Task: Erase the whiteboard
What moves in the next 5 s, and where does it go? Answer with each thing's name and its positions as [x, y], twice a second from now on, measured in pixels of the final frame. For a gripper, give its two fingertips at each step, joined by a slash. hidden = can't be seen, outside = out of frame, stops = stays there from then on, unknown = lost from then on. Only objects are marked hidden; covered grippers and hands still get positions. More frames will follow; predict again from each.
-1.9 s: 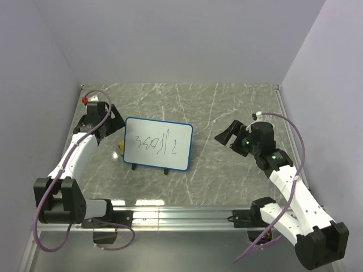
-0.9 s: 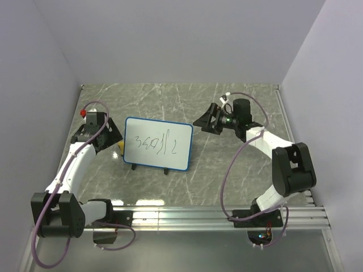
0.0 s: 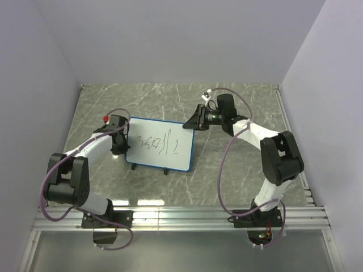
blue-framed whiteboard: [160, 144] [166, 147] [168, 153] [171, 146] [175, 139] [180, 135] [183, 134] [183, 129] [183, 126] [185, 126] [180, 125]
yellow eraser: hidden [126, 155] [122, 151] [122, 151] [123, 151] [126, 148] [133, 146] [130, 145] [129, 146] [128, 146] [129, 142]
wire stand with black feet: [152, 156] [152, 156] [150, 154] [152, 149] [154, 147] [157, 147] [165, 146] stops
robot's left gripper: [124, 152]/[124, 152] [134, 160]/[135, 160] [118, 149]/[122, 147] [112, 150]/[126, 145] [114, 150]/[125, 147] [118, 150]/[130, 146] [133, 145]/[133, 145] [126, 144]/[128, 143] [117, 145]/[131, 140] [125, 147]/[132, 145] [128, 147]/[129, 146]
robot's right gripper: [183, 127]/[185, 128] [191, 124]/[193, 124] [189, 132]/[190, 132] [191, 127]/[192, 127] [199, 112]/[199, 112] [205, 111]/[206, 111] [206, 111]/[206, 111] [206, 108]/[207, 108] [208, 104]/[208, 104] [209, 105]/[209, 105] [207, 101]/[207, 101]

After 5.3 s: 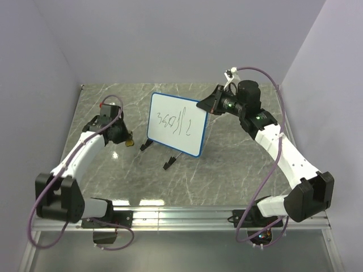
blue-framed whiteboard: [178, 124] [175, 125] [174, 133] [172, 129] [173, 127] [171, 123] [172, 127] [171, 124] [171, 122] [168, 128] [167, 130]
yellow eraser: [129, 139] [164, 132] [184, 132] [164, 128] [181, 126] [168, 118] [152, 122] [150, 119] [167, 112] [179, 116] [166, 121]
robot's left gripper: [129, 138]/[130, 138] [171, 134]/[172, 134] [190, 132]/[191, 132] [157, 128]/[158, 128] [192, 130]/[192, 130] [168, 118]/[169, 118] [153, 123]/[154, 123] [148, 120]/[148, 120] [174, 111]/[174, 111] [184, 116]/[184, 116] [162, 125]/[163, 125]
robot's right gripper: [198, 104]/[198, 104] [195, 106]/[195, 106] [196, 115]/[196, 115] [197, 112]/[197, 112] [197, 109]/[197, 109] [196, 106]/[196, 106] [195, 108]/[195, 108] [193, 103]/[193, 104] [192, 103]/[192, 104] [189, 107]/[190, 108] [187, 108]/[188, 110]

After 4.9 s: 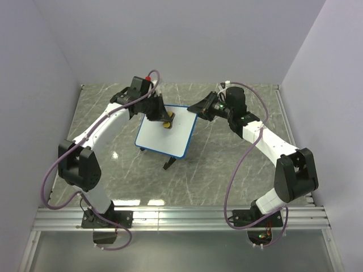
blue-framed whiteboard: [167, 130] [168, 130] [168, 125] [156, 116] [158, 116] [165, 125] [167, 130] [169, 134] [169, 134] [173, 131] [179, 123]
yellow eraser: [169, 120] [157, 125] [176, 121] [146, 106] [124, 123] [113, 141] [117, 153] [130, 155] [132, 152] stops
wire stand with black feet: [167, 146] [167, 146] [167, 146] [167, 146] [167, 146] [167, 146] [168, 146] [168, 146] [169, 146] [174, 144] [183, 141]
robot's left gripper: [170, 121]/[170, 121] [158, 125]/[158, 125] [188, 127]/[188, 127] [147, 106]/[147, 106] [120, 123]/[121, 123] [111, 140]/[111, 139] [116, 154]/[119, 152] [112, 164]/[128, 151] [111, 167]/[128, 154] stops
robot's right gripper: [187, 108]/[188, 109] [187, 107]/[187, 108] [188, 103]/[189, 105] [181, 94]/[182, 95] [183, 92]/[184, 92] [182, 104]/[183, 104] [185, 114]/[185, 114] [190, 123]/[191, 123] [193, 125]/[194, 125] [198, 126]/[199, 126] [202, 119]/[203, 119]

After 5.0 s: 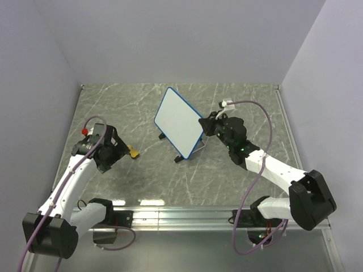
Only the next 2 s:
blue-framed whiteboard: [180, 122] [184, 129] [186, 131] stops
robot's left gripper: [111, 167]/[127, 153] [111, 167]/[128, 154] [111, 167]/[127, 153] [112, 158]/[128, 144] [121, 138]/[136, 125]
robot's right gripper: [202, 120]/[203, 119] [208, 130]/[209, 130] [208, 138]/[220, 138] [220, 132]/[239, 133] [227, 127]/[244, 127]

